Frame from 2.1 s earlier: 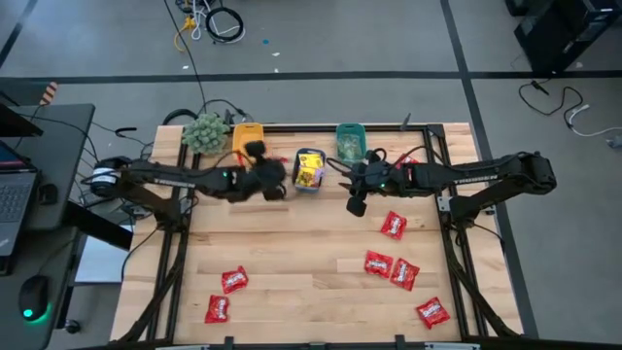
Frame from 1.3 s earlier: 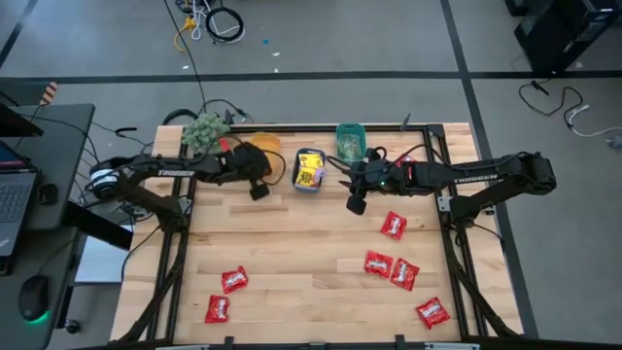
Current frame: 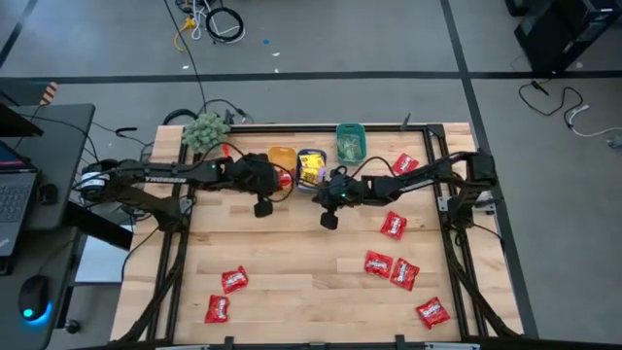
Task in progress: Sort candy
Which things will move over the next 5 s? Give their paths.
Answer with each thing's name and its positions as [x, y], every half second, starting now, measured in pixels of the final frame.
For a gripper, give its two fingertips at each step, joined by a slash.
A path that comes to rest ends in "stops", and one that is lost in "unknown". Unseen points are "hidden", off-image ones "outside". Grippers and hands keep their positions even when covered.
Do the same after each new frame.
orange bin: [281, 168] [280, 166] [280, 161] [278, 157] [278, 151] [279, 144] stops
blue bin with yellow candies: [311, 170] [311, 157] [312, 145] stops
red candy packet: [283, 179] [284, 176] [284, 170] [282, 166] [281, 161] [280, 154] stops
robot's left gripper: [282, 190]/[282, 190] [271, 188]/[271, 188] [275, 176]/[275, 176] [286, 182]/[286, 183] [274, 171]/[274, 171] [274, 162]/[274, 162] [275, 162]/[275, 162] [282, 168]/[282, 168] [283, 179]/[283, 179] [284, 178]/[284, 178] [290, 174]/[291, 176]
robot's right gripper: [313, 200]/[313, 200] [311, 181]/[311, 181] [317, 162]/[317, 162] [312, 168]/[312, 168] [313, 170]/[313, 170] [322, 164]/[322, 164] [313, 160]/[313, 160] [349, 161]/[349, 161] [388, 169]/[393, 163] [394, 168]/[395, 167] [368, 169]/[368, 169]

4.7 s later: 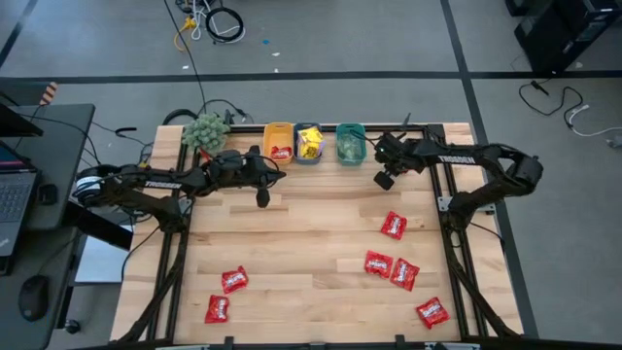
red candy packet: hidden hidden [332, 188] [329, 190] [320, 176] [306, 161] [290, 147] [279, 141] stops
robot's left gripper: [286, 174]/[286, 174] [295, 179]/[295, 186] [315, 180]/[314, 194] [320, 185]/[319, 198] [317, 183]/[317, 183] [276, 146]/[276, 146] [271, 138]/[272, 140] [274, 144]/[276, 150] [258, 216]/[258, 216] [231, 257]/[232, 261] [224, 268]/[226, 276]
robot's right gripper: [390, 167]/[390, 166] [351, 175]/[351, 175] [336, 185]/[336, 185] [335, 187]/[335, 187] [336, 181]/[337, 179] [345, 177]/[348, 168] [345, 177]/[348, 168] [345, 177]/[349, 168] [345, 187]/[348, 178] [345, 192]/[347, 183] [344, 195]/[346, 186]

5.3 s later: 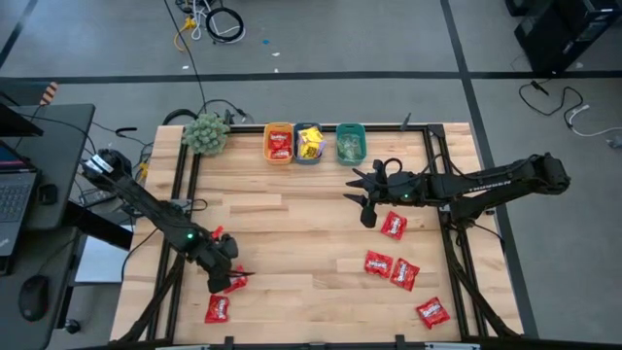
red candy packet: [234, 280] [242, 264] [267, 209] [280, 154] [282, 145] stops
robot's left gripper: [224, 268]/[226, 275] [233, 260]/[233, 260] [258, 209]/[258, 209] [271, 149]/[271, 149] [275, 145]/[276, 145] [273, 138]/[277, 142] [285, 148]/[285, 148] [281, 142]/[281, 142] [272, 168]/[272, 168] [246, 248]/[246, 248] [219, 300]/[219, 302]

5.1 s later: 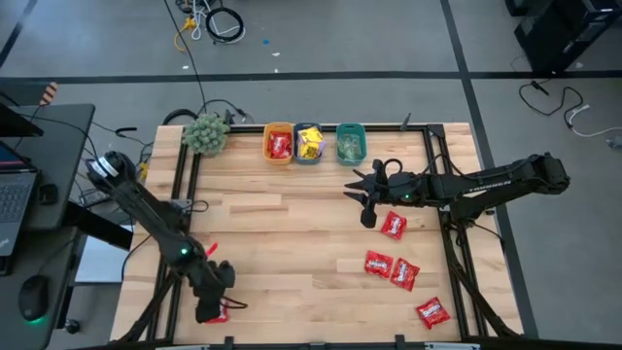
red candy packet: [217, 309] [221, 300] [231, 283] [235, 278] [238, 275] [238, 274] hidden [280, 152] [281, 146] stops
robot's left gripper: [216, 305]/[216, 309] [211, 306]/[212, 312] [224, 277]/[224, 277] [241, 263]/[241, 264] [229, 266]/[231, 277] [228, 270]/[230, 282] [233, 252]/[233, 253] [271, 172]/[271, 172] [276, 154]/[276, 154] [278, 147]/[281, 152] [289, 143]/[289, 143]

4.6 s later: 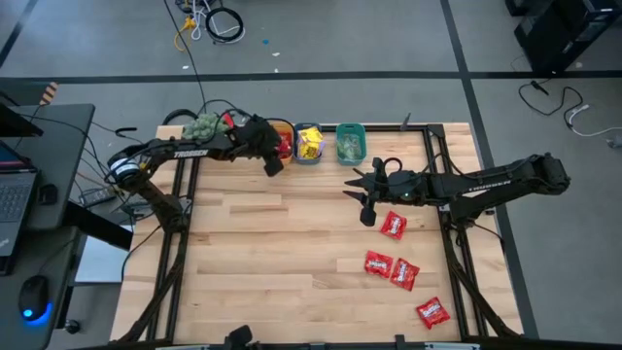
red candy packet: [394, 226] [394, 226] [394, 226] [394, 226] [391, 224] [377, 216] [347, 196] [291, 158] [279, 149] stops
robot's left gripper: [277, 145]/[280, 151] [288, 146]/[288, 146] [279, 145]/[279, 145] [290, 149]/[290, 149] [287, 175]/[287, 175] [287, 175]/[287, 175] [287, 168]/[287, 168] [273, 170]/[273, 170] [262, 171]/[262, 171] stops
robot's right gripper: [344, 191]/[345, 184] [344, 190]/[345, 185] [345, 189]/[345, 187] [370, 221]/[373, 210] [388, 234]/[391, 224] [386, 228]/[387, 228] [343, 200]/[343, 200] [293, 165]/[293, 165] [275, 147]/[275, 147] [276, 154]/[280, 146] [286, 182]/[286, 182]

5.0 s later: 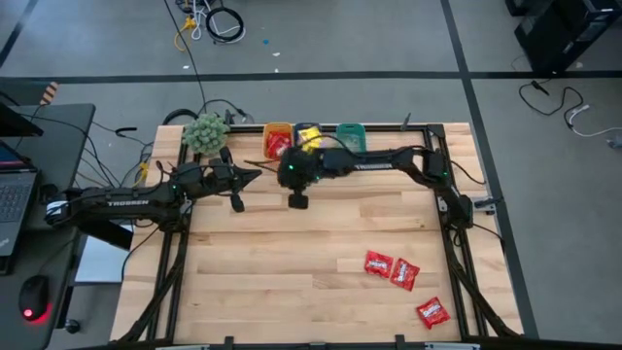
robot's right gripper: [286, 182]/[286, 182] [314, 187]/[314, 187] [357, 245]/[358, 244] [392, 268]/[394, 258] [386, 261]/[386, 260] [369, 265]/[369, 260] [366, 270]/[366, 262] [357, 254]/[357, 254] [366, 275]/[364, 263] [365, 272]/[365, 267] [350, 251]/[350, 251]

